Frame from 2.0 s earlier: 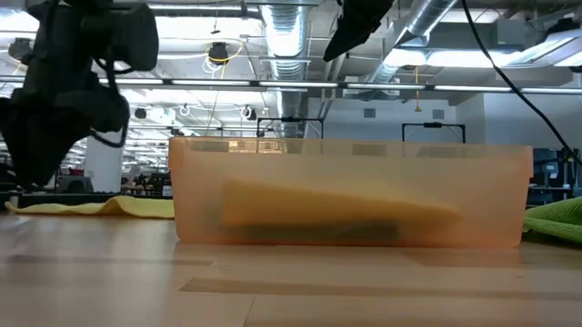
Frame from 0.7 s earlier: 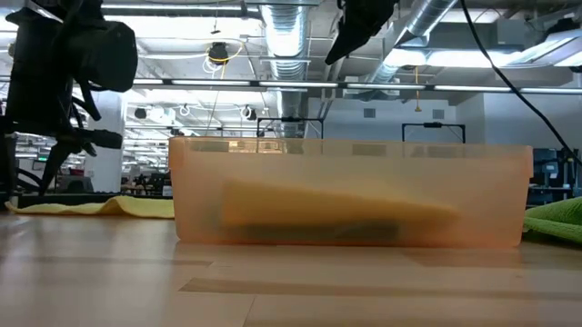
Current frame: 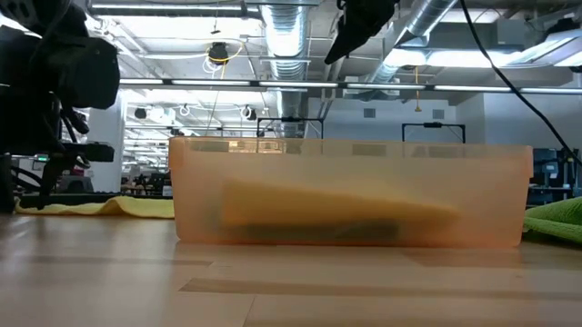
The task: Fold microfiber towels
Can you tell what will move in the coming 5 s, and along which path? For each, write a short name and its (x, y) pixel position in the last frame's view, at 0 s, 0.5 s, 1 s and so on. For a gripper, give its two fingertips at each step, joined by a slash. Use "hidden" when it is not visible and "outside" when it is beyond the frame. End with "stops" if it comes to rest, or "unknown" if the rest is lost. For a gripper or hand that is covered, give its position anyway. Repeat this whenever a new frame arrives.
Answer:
yellow microfiber towel: (116, 207) (116, 208) (135, 205) (142, 193) (147, 187) (152, 181) (154, 179) (158, 174) (159, 167) (161, 163) (168, 158)
robot's left gripper: (3, 216)/(31, 215) (28, 212)/(30, 212) (73, 182)/(73, 182) (96, 141)/(96, 141) (108, 136)/(108, 136) (119, 127)/(119, 127) (122, 126)/(122, 126) (126, 112)/(126, 112) (137, 99)/(137, 99) (149, 95)/(149, 95) (159, 88)/(159, 88)
robot's right gripper: (330, 59)/(327, 63) (330, 57)/(326, 63) (327, 63)/(319, 66) (274, 77)/(267, 78) (200, 89)/(200, 90) (154, 130)/(162, 129) (153, 150)/(168, 150) (157, 158)/(172, 157) (160, 160)/(175, 159) (165, 146)/(184, 154) (153, 143)/(173, 154)

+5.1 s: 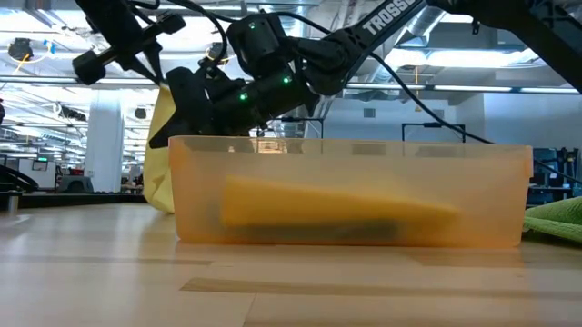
yellow microfiber towel: (169, 156) (177, 152) (182, 153) (189, 159) (209, 156) (220, 158) (227, 150) (226, 160) (224, 170) (226, 177) (226, 180)
robot's left gripper: (163, 86)/(163, 86) (178, 72)/(178, 72) (178, 70)/(178, 70) (163, 90)/(163, 90) (138, 112)/(138, 112) (154, 128)/(154, 128) (183, 81)/(183, 81) (159, 103)/(159, 103) (138, 141)/(138, 141) (147, 159)/(147, 159) (154, 160)/(154, 160)
robot's right gripper: (154, 143)/(174, 154) (155, 146)/(175, 157) (175, 166)/(177, 167) (222, 140)/(222, 140) (282, 117)/(282, 117) (298, 125)/(298, 125) (296, 110)/(296, 110) (310, 125)/(310, 125) (321, 151)/(321, 151) (308, 149)/(308, 149) (300, 151)/(300, 151)

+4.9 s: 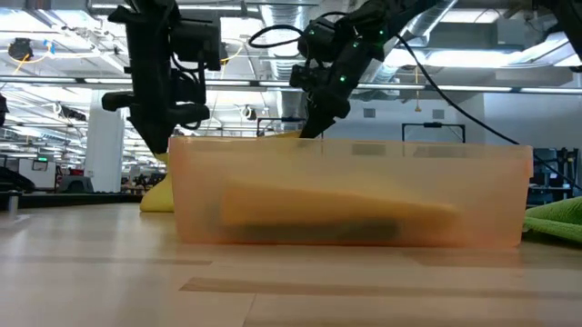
yellow microfiber towel: (226, 179) (225, 183) (224, 186) (223, 189) (222, 192) (220, 196) stops
robot's left gripper: (155, 159)/(155, 159) (150, 161)/(151, 161) (151, 170)/(151, 170) (144, 173)/(145, 173) (137, 170)/(151, 174) (170, 158)/(179, 160) (186, 200)/(195, 203) (193, 191)/(203, 194) (197, 182)/(206, 184) (169, 178)/(176, 181) (150, 191)/(156, 197)
robot's right gripper: (303, 146)/(303, 146) (294, 170)/(294, 170) (296, 171)/(296, 170) (297, 171)/(297, 170) (298, 171)/(299, 166) (305, 137)/(306, 136) (310, 125)/(310, 125) (311, 126)/(312, 126) (319, 123)/(318, 125) (329, 71)/(325, 81) (330, 70)/(330, 83)

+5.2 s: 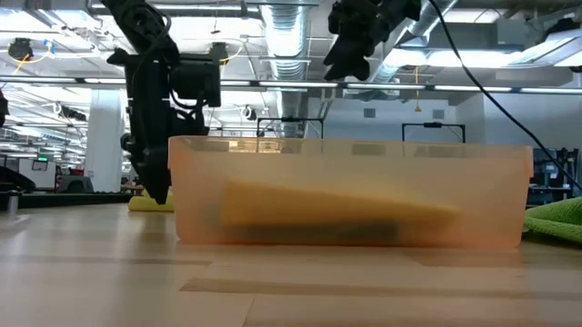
yellow microfiber towel: (221, 197) (221, 197) (221, 198) (231, 193) (242, 188) (252, 186) (263, 189) (269, 192) stops
robot's left gripper: (155, 198)/(161, 204) (154, 200)/(159, 206) (140, 208)/(143, 215) (178, 191)/(178, 191) (216, 172)/(216, 172) (254, 154)/(254, 154) (274, 172)/(274, 172) (308, 176)/(308, 176) (313, 177)/(313, 177) (322, 169)/(325, 171) (302, 162)/(307, 163)
robot's right gripper: (325, 63)/(326, 79) (322, 60)/(323, 77) (321, 60)/(322, 76) (320, 60)/(322, 76) (321, 60)/(321, 76) (320, 61)/(319, 74) (322, 64)/(321, 77) (331, 64)/(330, 77) (339, 59)/(337, 71) (342, 53)/(341, 66) (350, 61)/(349, 73)

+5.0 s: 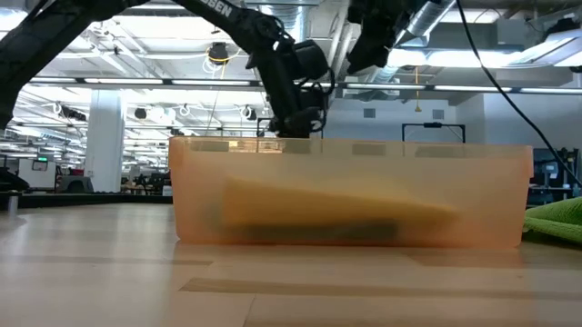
yellow microfiber towel: (271, 196) (271, 196) (271, 196) (271, 196) (271, 196) (271, 196) (271, 195) (272, 194) (274, 190) (276, 185) (279, 185)
robot's left gripper: (304, 161)/(308, 162) (298, 188)/(296, 189) (309, 198)/(306, 203) (290, 206)/(287, 210) (272, 214)/(269, 216) (272, 215)/(271, 216) (270, 206)/(270, 206) (276, 189)/(276, 189) (294, 170)/(294, 170) (301, 157)/(301, 157) (302, 156)/(302, 156)
robot's right gripper: (349, 60)/(348, 72) (356, 66)/(353, 77) (356, 67)/(353, 77) (356, 67)/(353, 77) (355, 67)/(352, 76) (355, 67)/(352, 76) (371, 71)/(363, 80) (350, 94)/(338, 97) (340, 121)/(329, 121) (345, 147)/(337, 142) (338, 164)/(330, 159)

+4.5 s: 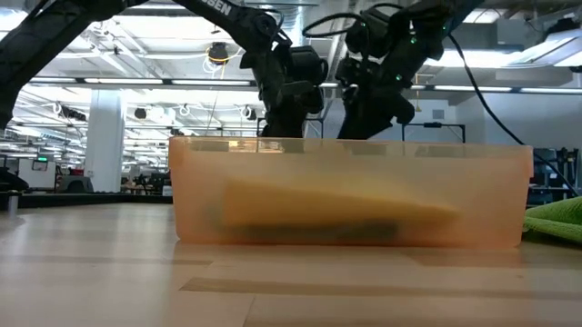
yellow microfiber towel: (276, 185) (279, 185) (281, 185) (286, 172) (295, 140) (302, 120) (302, 142) (307, 157) (318, 179) (316, 195) (316, 195)
robot's left gripper: (301, 157)/(301, 157) (302, 156)/(302, 156) (297, 157)/(297, 157) (296, 148)/(296, 148) (294, 100)/(294, 100) (289, 59)/(289, 59) (286, 93)/(286, 93) (286, 105)/(286, 104) (283, 109)/(285, 92) (283, 97)/(284, 77) (275, 62)/(279, 48)
robot's right gripper: (345, 147)/(337, 142) (338, 164)/(330, 159) (335, 160)/(330, 156) (338, 154)/(337, 154) (340, 109)/(340, 109) (350, 76)/(349, 77) (362, 126)/(360, 126) (371, 132)/(365, 133) (384, 134)/(363, 137) (412, 94)/(379, 107) outside/(526, 121)

